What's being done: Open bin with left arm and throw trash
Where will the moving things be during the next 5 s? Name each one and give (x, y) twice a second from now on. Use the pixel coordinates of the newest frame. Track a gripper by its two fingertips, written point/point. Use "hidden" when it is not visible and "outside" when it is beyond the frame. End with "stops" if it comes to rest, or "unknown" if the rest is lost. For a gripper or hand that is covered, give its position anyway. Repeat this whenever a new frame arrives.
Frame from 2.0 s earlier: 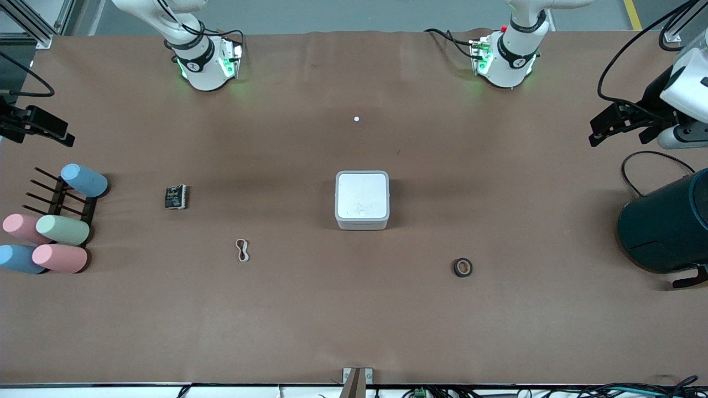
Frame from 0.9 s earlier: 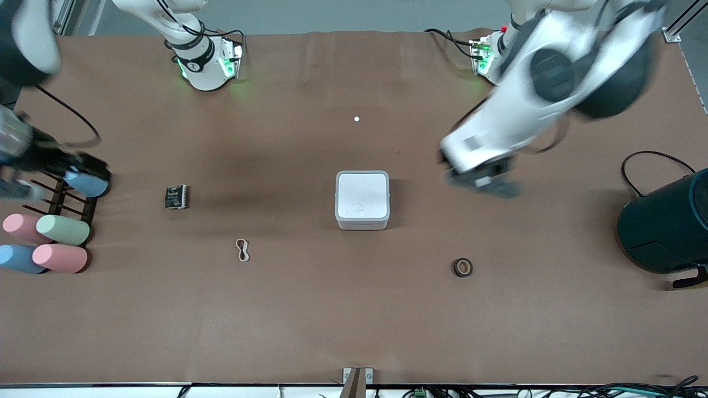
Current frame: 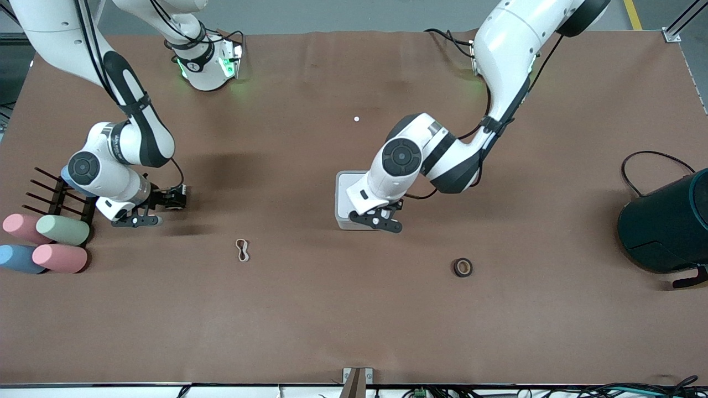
small black box: (176, 197) (176, 197) (176, 197) (182, 204) (222, 206) (278, 204) (335, 203) (349, 201) stops
robot's left gripper: (371, 207)/(371, 207) (378, 210)/(378, 210) (444, 232)/(451, 234) (458, 248)/(484, 259) (450, 257)/(478, 269) (449, 262)/(473, 272) (456, 266)/(472, 272) (451, 256)/(467, 261) (431, 242)/(447, 246) (396, 222)/(413, 224) (371, 206)/(388, 206)
robot's right gripper: (154, 207)/(182, 205) (156, 202)/(183, 199) (165, 198)/(187, 195) (183, 199)/(192, 199) (227, 212)/(237, 217) (321, 227)/(330, 234) (346, 206)/(354, 212) (343, 192)/(353, 199) (335, 185)/(359, 204) (268, 217)/(293, 237) (223, 241)/(251, 250)

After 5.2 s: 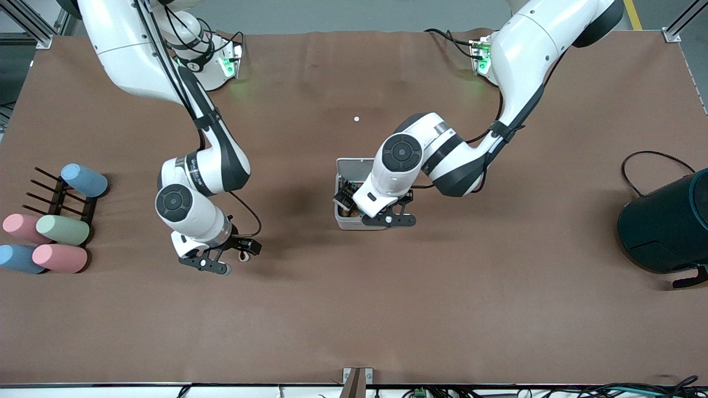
white rubber band: (242, 250) (242, 250) (243, 251) (246, 254) (266, 250) (313, 222) (354, 200) (358, 206) stops
robot's left gripper: (370, 205)/(387, 205) (367, 204)/(397, 205) (370, 206)/(401, 207) (367, 204)/(398, 203) (367, 199)/(400, 198) (424, 204)/(460, 195) (498, 208)/(537, 203) (586, 158)/(633, 155) (594, 136)/(641, 132) (590, 141)/(636, 138) (592, 142)/(638, 139)
robot's right gripper: (226, 245)/(255, 252) (221, 256)/(250, 260) (233, 250)/(251, 253) (247, 251)/(251, 252) (266, 249)/(268, 250) (323, 217)/(325, 219) (357, 190)/(362, 193) (348, 193)/(366, 204) (288, 216)/(307, 232) (129, 194)/(155, 207) (39, 129)/(82, 134)

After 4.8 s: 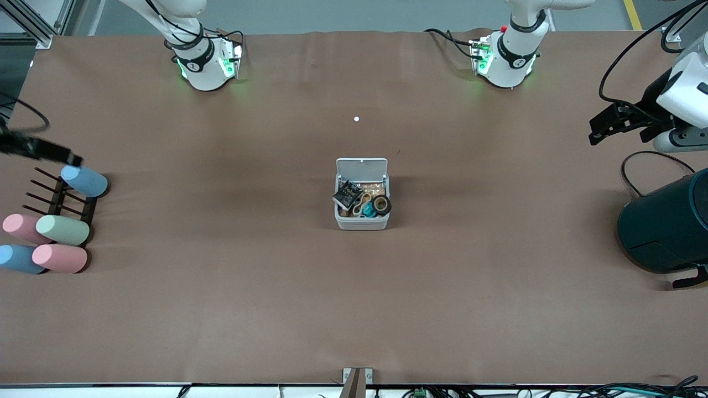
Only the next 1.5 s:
robot's right gripper: (47, 157)/(83, 164) (45, 117)/(91, 120) (33, 117)/(81, 118) (26, 117)/(74, 118)

